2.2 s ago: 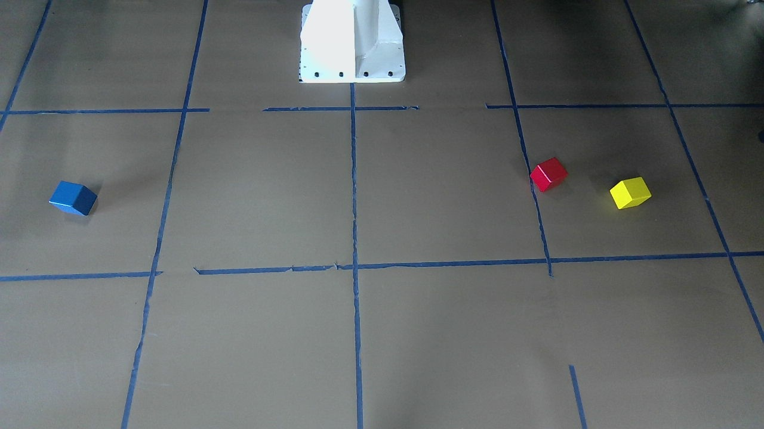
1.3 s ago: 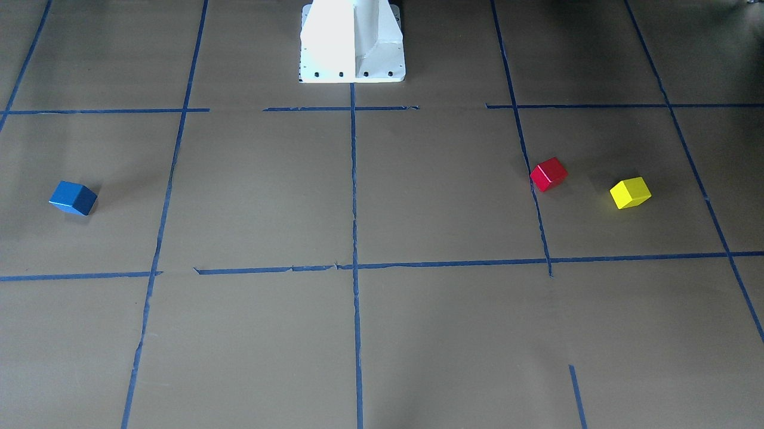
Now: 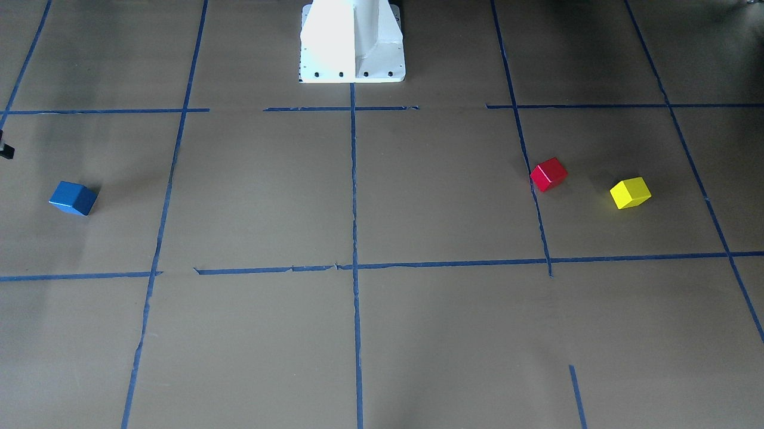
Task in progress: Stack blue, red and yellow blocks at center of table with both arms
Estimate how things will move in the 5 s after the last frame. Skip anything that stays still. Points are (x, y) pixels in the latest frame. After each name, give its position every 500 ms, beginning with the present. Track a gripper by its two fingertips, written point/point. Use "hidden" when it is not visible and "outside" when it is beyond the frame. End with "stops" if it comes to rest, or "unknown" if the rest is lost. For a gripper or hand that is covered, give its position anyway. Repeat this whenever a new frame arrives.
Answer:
blue block: (73, 198) (73, 198) (73, 198) (79, 198) (97, 198) (115, 198) (205, 194) (332, 189) (343, 190) (354, 190) (358, 191)
robot's left gripper: outside outside outside/(763, 137) outside/(763, 137) outside/(763, 137) outside/(762, 136) outside/(762, 134) outside/(760, 129) outside/(758, 125) outside/(758, 124) outside/(742, 128)
robot's right gripper: (10, 154)/outside (60, 181)/(16, 180) (81, 194)/(40, 189) (88, 198)/(47, 193) (86, 200)/(56, 196) (113, 198)/(88, 197) (235, 183)/(211, 184) (341, 189)/(317, 188) (362, 194)/(338, 194) (372, 191)/(348, 191) (377, 178)/(335, 180)

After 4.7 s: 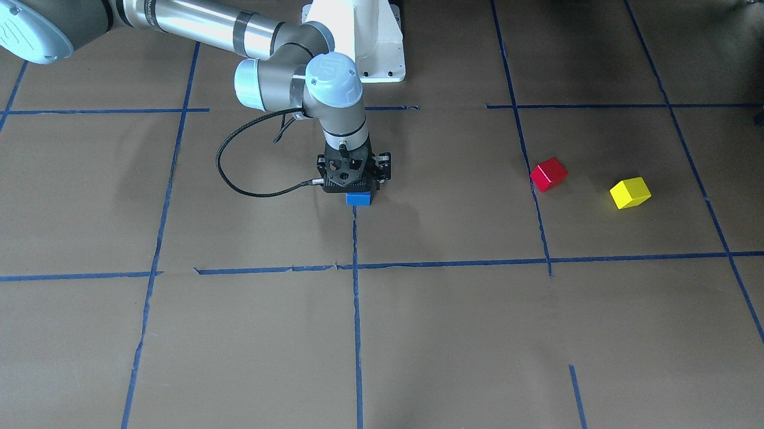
red block: (548, 174) (548, 174) (548, 174) (548, 174) (548, 174) (532, 174) (482, 173) (433, 173) (404, 173) (385, 174) (366, 175)
robot's left gripper: outside/(757, 124) (759, 143)/(718, 134) (664, 150)/(631, 150) (590, 161)/(559, 169) (570, 166)/(539, 175) (564, 175)/(535, 184) (545, 179)/(526, 184) (463, 178)/(440, 182) (386, 182)/(361, 182) (382, 182)/(357, 180) (372, 181)/(348, 179)
robot's right gripper: (376, 189)/(347, 190) (362, 169)/(319, 171) (287, 148)/(243, 152) (268, 147)/(225, 150) (270, 146)/(227, 149) (272, 145)/(229, 148) (271, 143)/(228, 147) (240, 145)/(196, 149) (192, 147)/(146, 153) stops

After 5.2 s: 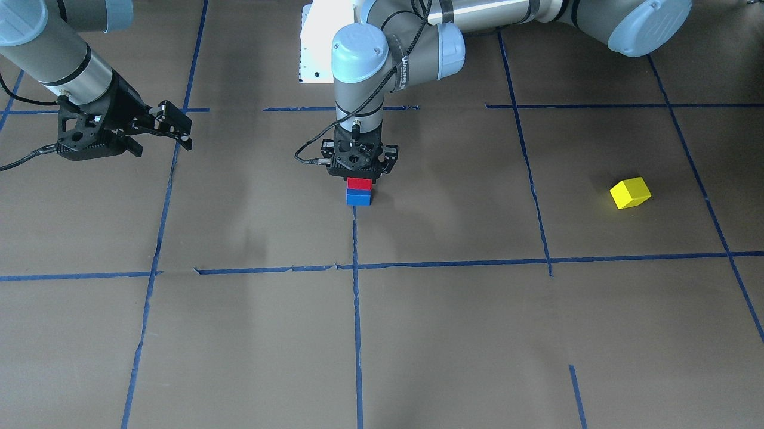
robot's left gripper: (372, 182)/(347, 179) (371, 184)/(347, 182) (371, 186)/(346, 183) (377, 183)/(336, 178) (400, 175)/(355, 167) (508, 171)/(461, 159) (633, 158)/(586, 154) (678, 161)/(639, 167) (678, 186)/(644, 195) (651, 187)/(617, 195) (650, 188)/(616, 195)

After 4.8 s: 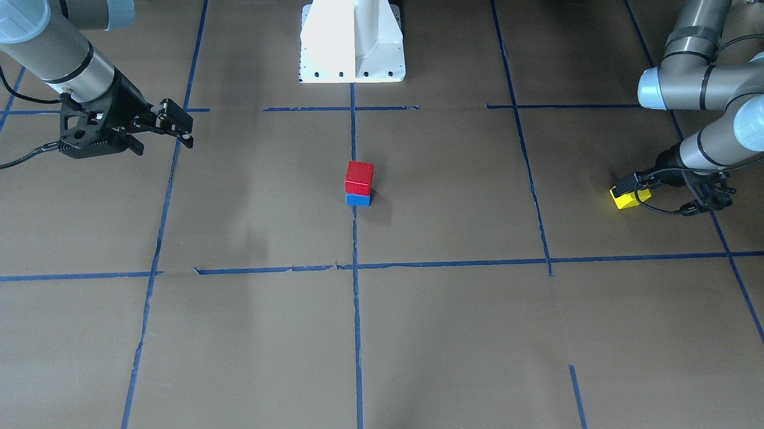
yellow block: (630, 193) (630, 193) (607, 194) (573, 196) (510, 188) (388, 161) (375, 161) (361, 161) stops
robot's left gripper: (649, 187)/(615, 194) (652, 190)/(617, 198) (633, 197)/(612, 201) (579, 203)/(555, 203) (463, 174)/(437, 171) (392, 167)/(366, 164) (373, 171)/(347, 168) stops
robot's right gripper: (190, 145)/(145, 152) (191, 144)/(145, 151) (190, 144)/(144, 150) (170, 145)/(124, 150) (130, 150)/(82, 155) (120, 150)/(71, 156) stops

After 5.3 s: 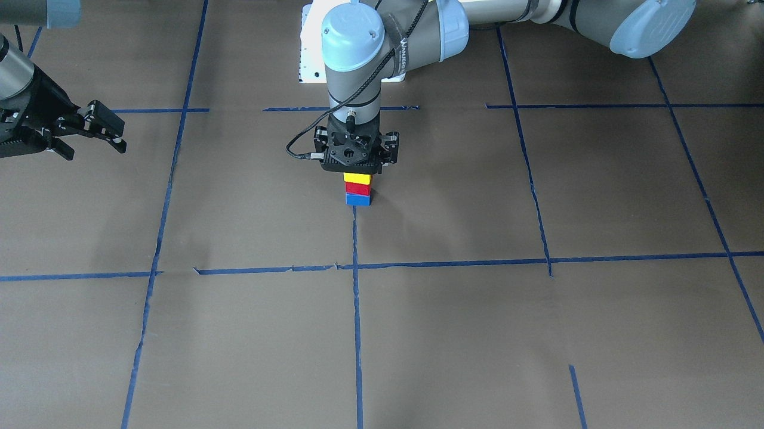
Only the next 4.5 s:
robot's left gripper: (379, 169)/(334, 166) (409, 144)/(359, 137) (518, 122)/(469, 111) (671, 121)/(618, 108) outside/(751, 109) outside outside stops
robot's right gripper: (123, 150)/(74, 157) (111, 151)/(61, 157) (39, 149)/outside outside outside outside outside outside outside outside

